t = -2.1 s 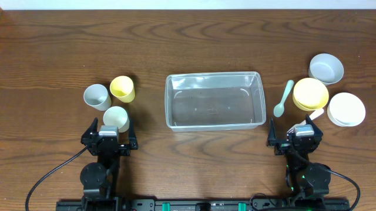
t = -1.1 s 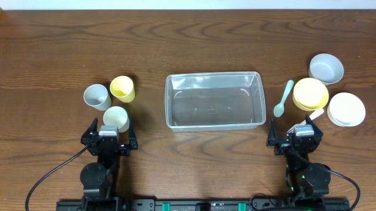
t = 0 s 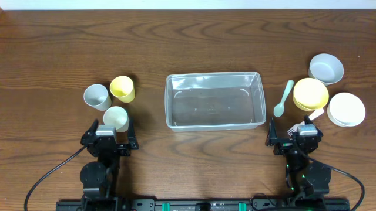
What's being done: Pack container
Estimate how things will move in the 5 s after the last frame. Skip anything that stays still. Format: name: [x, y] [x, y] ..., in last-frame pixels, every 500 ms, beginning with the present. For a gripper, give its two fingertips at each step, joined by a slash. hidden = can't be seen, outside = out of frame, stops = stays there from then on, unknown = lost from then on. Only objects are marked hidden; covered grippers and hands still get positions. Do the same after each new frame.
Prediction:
pale mint cup: [116, 119] [116, 119] [116, 119] [116, 119] [116, 119] [116, 121] hidden hidden [175, 91] stops
robot's left gripper: [98, 121]/[130, 120] [89, 110]/[123, 106] [100, 110]/[131, 105] [115, 122]/[143, 118] [123, 122]/[132, 122] [129, 123]/[130, 123] [157, 83]/[157, 83] [190, 97]/[190, 98] [179, 95]/[186, 98] [161, 57]/[185, 65] [120, 80]/[143, 79]
robot's right gripper: [271, 118]/[304, 117] [275, 109]/[309, 109] [268, 102]/[299, 103] [266, 103]/[297, 105] [266, 104]/[297, 105] [267, 104]/[298, 105] [286, 101]/[316, 110] stops

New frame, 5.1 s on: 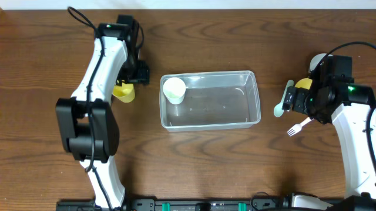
yellow cup: [123, 89] [125, 91] [126, 92] hidden hidden [173, 113] stops
grey cup: hidden hidden hidden [98, 97] [98, 97] [98, 97] [98, 97] [98, 97] [99, 98] [105, 91] hidden
robot's left gripper: [122, 86]/[143, 86] [134, 91]/[137, 91] [140, 90]/[140, 90] [180, 99]/[180, 99] [180, 116]/[180, 116] [177, 118]/[184, 122] [141, 69]/[164, 75] [92, 93]/[113, 88] [109, 101]/[111, 100] [118, 89]/[119, 89] [196, 77]/[197, 78]

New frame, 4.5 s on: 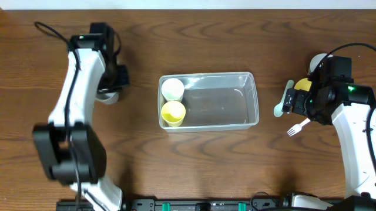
grey cup: [105, 91] hidden hidden [192, 88] stops
yellow bowl: [310, 94] [310, 94] [310, 94] [310, 94] [310, 94] [310, 94] [310, 94] [310, 94] [310, 94] [309, 87] [292, 76]
robot's left gripper: [118, 89]/[119, 89] [196, 77]/[197, 78] [207, 95]/[208, 95] [193, 90]/[200, 95] [187, 71]/[205, 82] [104, 66]/[129, 61] [116, 108]/[137, 102] [117, 118]/[139, 112] stops
robot's right gripper: [284, 105]/[315, 114] [284, 105]/[315, 114] [284, 106]/[315, 114] [284, 106]/[315, 114] [284, 107]/[315, 116] [294, 75]/[328, 78] [281, 84]/[310, 83] [281, 97]/[296, 97] [288, 97]/[294, 97] [293, 97]/[293, 97] [278, 63]/[278, 63]

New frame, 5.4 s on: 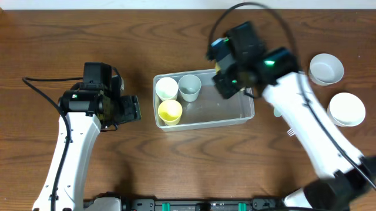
yellow bowl: [233, 72] [226, 88] [226, 91] stops
grey bowl: [326, 69] [326, 69] [326, 69] hidden hidden hidden [325, 78] [323, 77] [281, 58] [235, 79] [226, 91]
robot's right gripper: [219, 82]/[219, 82] [212, 96]/[212, 96] [218, 95]/[226, 90] [287, 38]/[318, 38] [298, 68]/[324, 73] [305, 77]/[315, 79] [310, 79]/[310, 79] [306, 73]/[306, 73] [253, 54]/[253, 54] [219, 88]/[219, 88] [218, 88]/[223, 84]

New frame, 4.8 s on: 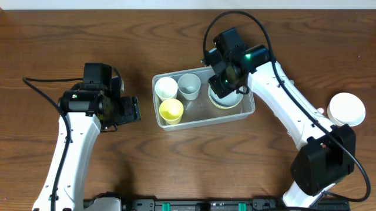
clear plastic container: [203, 97] [203, 97] [199, 97] [194, 98] stops
pale mint cup: [166, 89] [166, 89] [163, 89] [159, 88] stops
yellow cup: [171, 111] [171, 111] [167, 111] [162, 110] stops
grey cup: [189, 86] [189, 86] [186, 87] [182, 88] stops
yellow bowl: [226, 93] [226, 93] [222, 94] [218, 96] stops
grey bowl: [226, 91] [226, 91] [222, 93] [218, 95] stops
white bowl: [346, 110] [346, 110] [346, 110] [346, 110] [346, 110] [346, 110] [346, 112] [346, 117] [332, 90] [260, 69] [223, 85]
robot's right gripper: [214, 89]/[221, 85] [254, 72]/[260, 71] [265, 96]/[270, 97] [244, 108]/[250, 107] [266, 97]/[276, 98] [339, 84]/[359, 95] [327, 103]/[342, 112] [332, 110]/[332, 110] [329, 88]/[329, 88] [236, 73]/[236, 73] [210, 94]/[210, 94]

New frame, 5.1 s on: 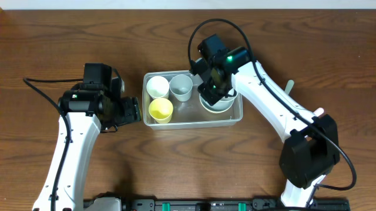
mint plastic spoon: [283, 99] [283, 99] [283, 99] [283, 99] [283, 99] [283, 99] [283, 99] [283, 100] [254, 73] [201, 90] [201, 110]
robot's right gripper: [208, 96]/[209, 95] [213, 92]/[227, 86] [278, 63]/[303, 76] [280, 91]/[300, 105] [275, 93]/[294, 106] [275, 95]/[288, 104] [279, 99]/[285, 103] [281, 102]/[282, 102] [249, 64]/[250, 64] [206, 101]/[207, 100] [202, 118]/[204, 98]

